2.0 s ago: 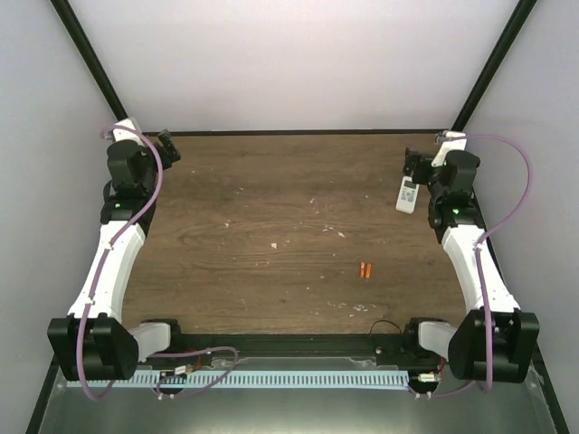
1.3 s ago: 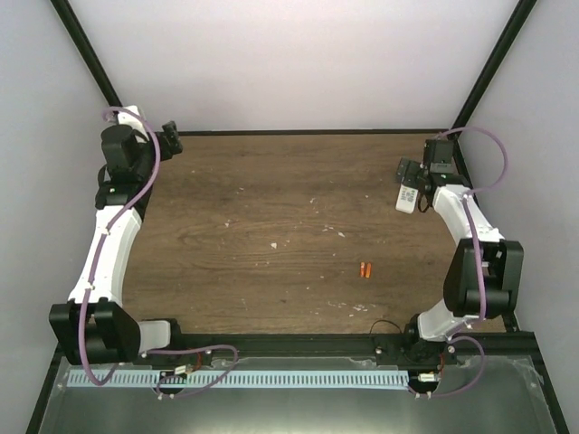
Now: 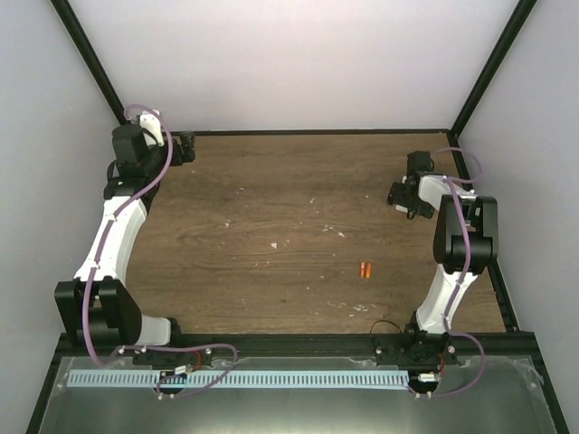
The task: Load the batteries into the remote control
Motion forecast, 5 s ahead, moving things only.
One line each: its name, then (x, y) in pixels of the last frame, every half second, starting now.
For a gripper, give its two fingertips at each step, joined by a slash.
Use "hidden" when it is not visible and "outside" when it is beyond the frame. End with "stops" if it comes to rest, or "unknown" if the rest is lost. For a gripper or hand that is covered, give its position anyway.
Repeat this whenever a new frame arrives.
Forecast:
white remote control: (408, 194) (406, 193) hidden (362, 178) (301, 155) (272, 159) (260, 164) (260, 164) (262, 165) (265, 174) (267, 181)
robot's left gripper: (161, 135)/(193, 133) (162, 135)/(194, 132) (166, 135)/(197, 132) (175, 144)/(202, 136) (217, 155)/(239, 149) (243, 161)/(262, 157) (250, 159)/(262, 156) (254, 157)/(258, 156) (258, 157)/(260, 156) (258, 158)/(259, 159) (266, 170)/(266, 171)
robot's right gripper: (395, 201)/(423, 210) (396, 205)/(417, 210) (396, 204)/(411, 208) (357, 199)/(371, 198) (301, 177)/(314, 170) (277, 181)/(289, 173) (266, 185)/(277, 176) (265, 186)/(277, 175) (262, 187)/(281, 169) (278, 187)/(297, 163) (279, 203)/(285, 185)

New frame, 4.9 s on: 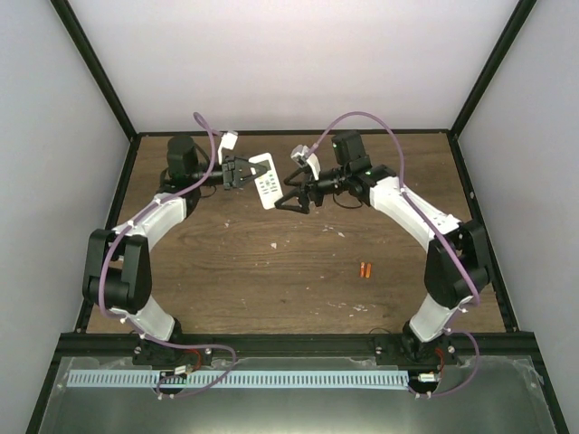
robot's left gripper: (266, 169)/(266, 170) (268, 171)/(268, 172) (269, 168)/(269, 170) (270, 168)/(270, 170) (271, 168)/(272, 171) (236, 163)/(246, 166) (205, 152)/(219, 131) (226, 175)/(234, 148) (238, 175)/(244, 151) (246, 171)/(251, 157) (251, 169)/(252, 164)
robot's right gripper: (278, 202)/(285, 182) (277, 202)/(278, 196) (276, 198)/(276, 196) (275, 196)/(275, 194) (276, 196)/(276, 194) (284, 195)/(286, 193) (299, 183)/(301, 180) (292, 172)/(295, 169) (282, 180)/(284, 177) stops

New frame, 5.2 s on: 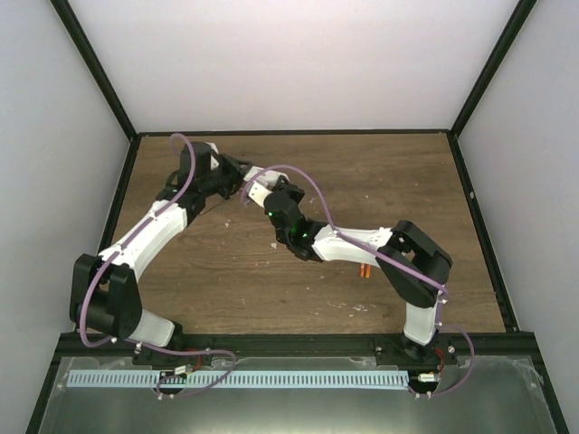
white remote control: (266, 176) (261, 182) (257, 182) (265, 188) (264, 192) stops
white battery cover: (281, 179) (276, 185) (275, 188) (282, 197) (281, 204) (281, 204) (282, 204) (283, 205) (283, 207) stops
robot's left gripper: (251, 168)/(253, 165) (250, 176)/(251, 173) (245, 171)/(246, 169) (254, 171)/(254, 169) (255, 176)/(256, 175) (255, 176)/(256, 175) (255, 174)/(256, 173) (257, 176)/(258, 175) stops
robot's right gripper: (279, 180)/(281, 176) (265, 194)/(282, 167) (279, 188)/(304, 157) (285, 215)/(301, 180) (283, 220)/(296, 188) (283, 215)/(294, 188) (282, 211)/(289, 192) (284, 213)/(290, 197) (285, 215)/(291, 199) stops

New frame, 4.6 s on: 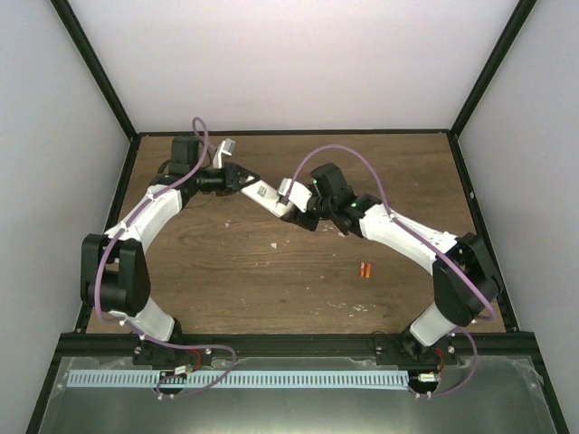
white remote control: (268, 196) (263, 195) (253, 185) (244, 176) (247, 192) (250, 208) (254, 222) (258, 218) (259, 215) (259, 214) (258, 222)
white battery cover: (283, 209) (283, 211) (303, 216) (321, 222) stops
robot's left gripper: (255, 178)/(257, 177) (252, 177)/(254, 176) (231, 162)/(233, 160) (234, 161)/(236, 160) (232, 195)/(234, 194) (231, 209)/(232, 207) (241, 210)/(242, 208) (245, 205)/(246, 204) (246, 202)/(247, 201) (247, 202)/(248, 200) (245, 210)/(246, 208)
robot's right gripper: (285, 216)/(292, 200) (287, 218)/(293, 203) (306, 238)/(312, 223) (323, 230)/(332, 216) (322, 229)/(337, 212) (336, 239)/(363, 237) (361, 263)/(377, 266) (370, 262)/(378, 264) (370, 260)/(377, 261) (369, 264)/(374, 265) (371, 264)/(372, 265)

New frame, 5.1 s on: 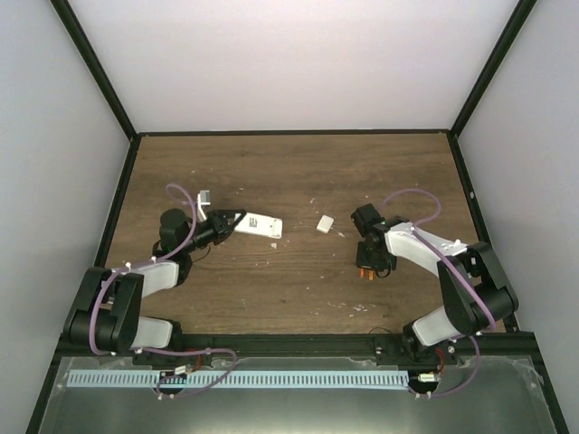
white remote control: (258, 225) (258, 242) (258, 245) (261, 241) stops
orange battery: (371, 272) (345, 254) (315, 242) (294, 233) (282, 231) (281, 234) (281, 236) (281, 238) (280, 239) stops
robot's left gripper: (245, 214)/(246, 212) (245, 234)/(246, 232) (245, 235)/(245, 234) (247, 231)/(248, 229) stops
robot's right gripper: (372, 265)/(374, 265) (354, 239)/(355, 239) (312, 233)/(313, 233) (293, 223)/(294, 223) (279, 222)/(280, 222) (277, 227)/(278, 227) (280, 230)/(281, 230) (281, 229)/(282, 229) (279, 232)/(280, 232) (280, 235)/(281, 235) (282, 236)/(282, 236)

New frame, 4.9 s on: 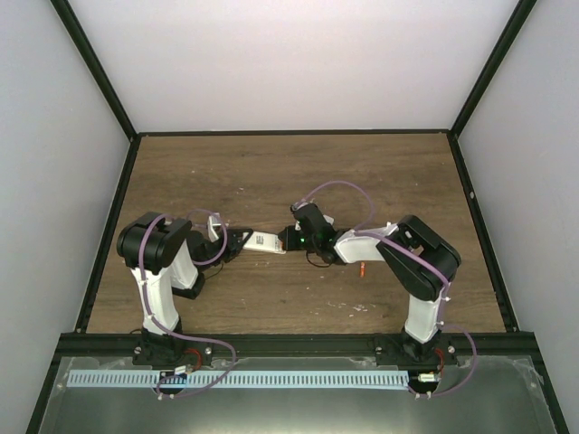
white remote control: (263, 242) (262, 226) (258, 213) (254, 211) stops
robot's left gripper: (250, 231)/(251, 230) (248, 217)/(249, 216) (241, 206)/(241, 204) (236, 206)/(235, 204) stops
robot's right gripper: (281, 236)/(282, 236) (278, 210)/(278, 210) (281, 192)/(282, 192) (278, 189)/(279, 189) (272, 195)/(273, 195) (271, 197)/(273, 197) (271, 197)/(273, 196) (271, 196)/(272, 195) (271, 198)/(275, 198) (267, 198)/(273, 197) (266, 197)/(274, 195)

